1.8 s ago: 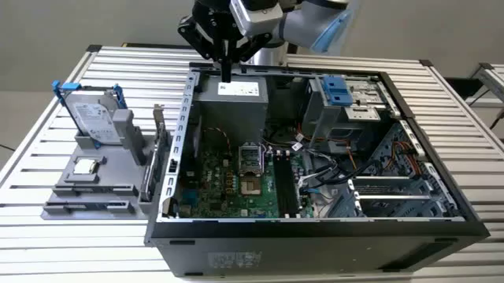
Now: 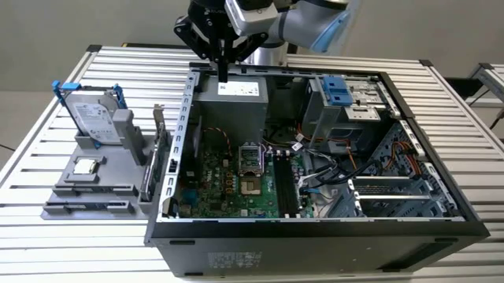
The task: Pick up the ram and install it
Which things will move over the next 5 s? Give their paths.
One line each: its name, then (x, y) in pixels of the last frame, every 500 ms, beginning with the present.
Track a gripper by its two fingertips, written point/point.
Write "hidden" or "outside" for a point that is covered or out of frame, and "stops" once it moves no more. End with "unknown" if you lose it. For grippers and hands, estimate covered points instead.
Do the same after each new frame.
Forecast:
gripper: (225, 79)/(225, 79) (221, 79)/(221, 79) (218, 79)/(218, 79) (216, 79)/(216, 79) (214, 79)/(214, 79) (211, 79)/(211, 79) (209, 79)/(209, 79) (207, 79)/(207, 79) (205, 79)/(205, 79) (203, 79)/(203, 79) (201, 79)/(201, 79)

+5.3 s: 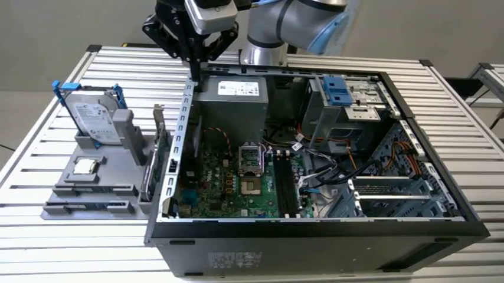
gripper: (199, 79)/(199, 79) (197, 79)/(197, 79) (194, 79)/(194, 79) (192, 78)/(192, 78) (190, 78)/(190, 78) (187, 78)/(187, 78) (184, 78)/(184, 78) (181, 78)/(181, 78) (178, 78)/(178, 78) (176, 78)/(176, 78) (173, 78)/(173, 78)

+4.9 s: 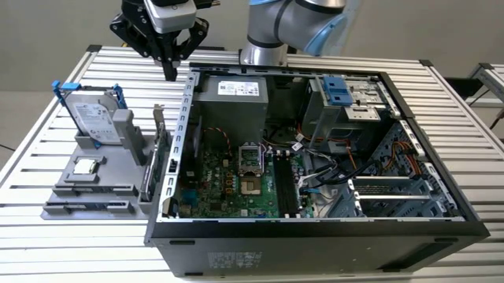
gripper: (174, 78)/(174, 78) (171, 78)/(171, 78) (168, 78)/(168, 78) (165, 78)/(165, 78) (162, 78)/(162, 78) (159, 78)/(159, 78) (156, 77)/(156, 77) (153, 77)/(153, 77) (146, 77)/(146, 77) (141, 77)/(141, 77) (136, 77)/(136, 77)

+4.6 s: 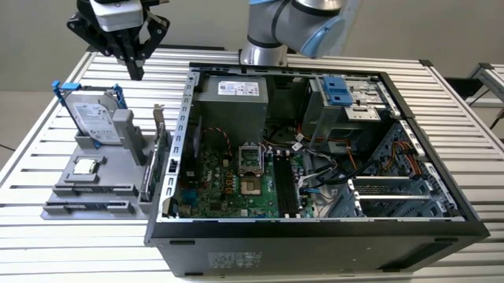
gripper: (140, 77)/(140, 77) (135, 77)/(135, 77) (131, 77)/(131, 77) (126, 77)/(126, 77) (122, 77)/(122, 77) (117, 76)/(117, 76) (112, 76)/(112, 76) (108, 76)/(108, 76) (103, 76)/(103, 76) (99, 76)/(99, 76) (95, 76)/(95, 76)

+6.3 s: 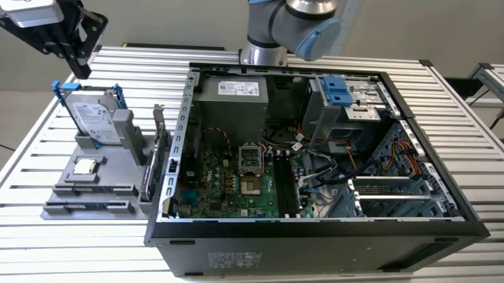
gripper: (86, 75)/(86, 75) (83, 75)/(83, 75) (80, 75)/(80, 75) (78, 75)/(78, 75) (76, 75)/(76, 75) (75, 75)/(75, 75) (74, 75)/(74, 75) (74, 76)/(74, 76) (74, 76)/(74, 76) (73, 78)/(73, 78) (71, 80)/(71, 80)

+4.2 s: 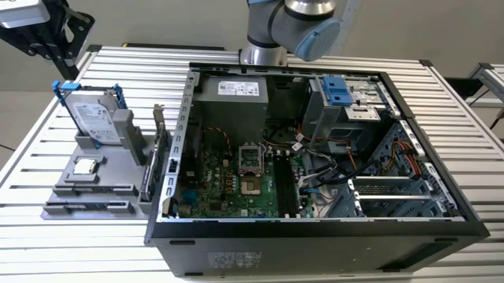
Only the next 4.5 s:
gripper: (73, 77)/(73, 77) (72, 79)/(72, 79) (70, 81)/(70, 81) (68, 84)/(68, 84) (66, 88)/(66, 88) (64, 91)/(64, 91) (62, 95)/(62, 95) (59, 98)/(59, 98) (57, 102)/(57, 102) (54, 106)/(54, 106)

